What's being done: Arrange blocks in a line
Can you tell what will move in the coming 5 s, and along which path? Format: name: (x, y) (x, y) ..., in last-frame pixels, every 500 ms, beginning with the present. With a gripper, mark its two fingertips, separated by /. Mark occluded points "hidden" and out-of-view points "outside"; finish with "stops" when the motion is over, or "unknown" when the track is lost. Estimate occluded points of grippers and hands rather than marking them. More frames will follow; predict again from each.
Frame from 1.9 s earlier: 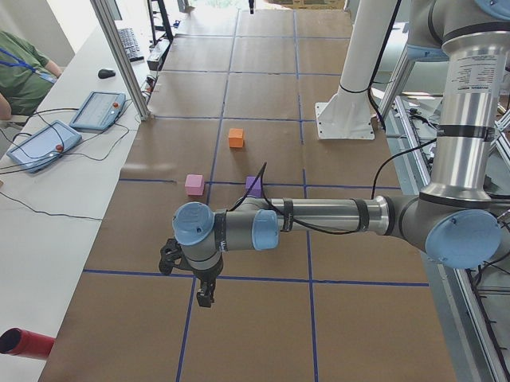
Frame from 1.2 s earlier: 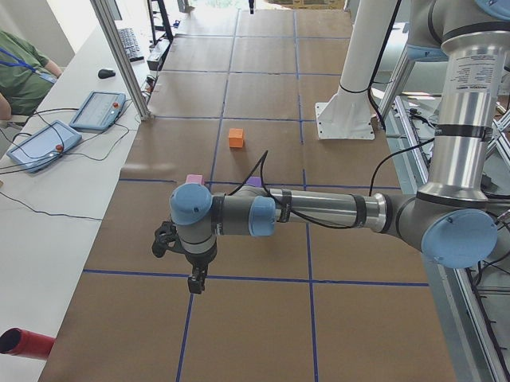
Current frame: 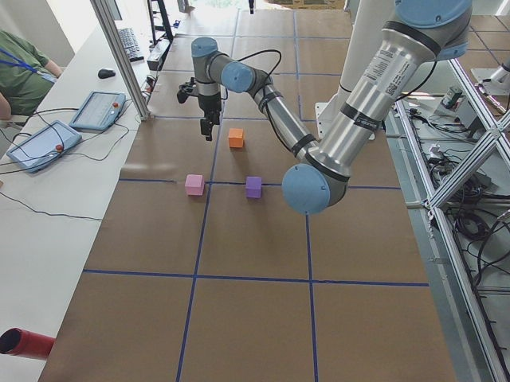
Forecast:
orange block: (236, 138) (236, 138) (236, 138) (236, 138) (236, 138) (236, 138) (235, 131) (234, 123) (229, 141) (226, 158) (225, 169)
left gripper: (207, 141)/(209, 136) (229, 133)/(229, 129) (232, 136)/(232, 131) (235, 139)/(235, 133) (236, 142)/(237, 135) (236, 144)/(237, 137) (236, 137)/(236, 130) (235, 129)/(235, 123) (230, 148)/(231, 141) (227, 165)/(227, 158) (225, 176)/(225, 169)

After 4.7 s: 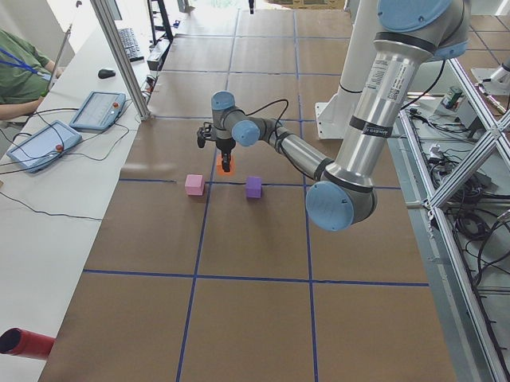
orange block: (226, 165) (224, 173) (223, 182) (223, 185) (223, 186) (223, 186) hidden hidden hidden (223, 186) (223, 186)
left gripper: (226, 172)/(226, 165) (224, 180)/(224, 173) (223, 188)/(223, 181) (220, 191)/(221, 183) (215, 189)/(216, 181) (202, 183)/(204, 177) (202, 225)/(204, 218) (202, 258)/(204, 252) (203, 268)/(204, 262) (203, 278)/(205, 271) (203, 283)/(205, 276)

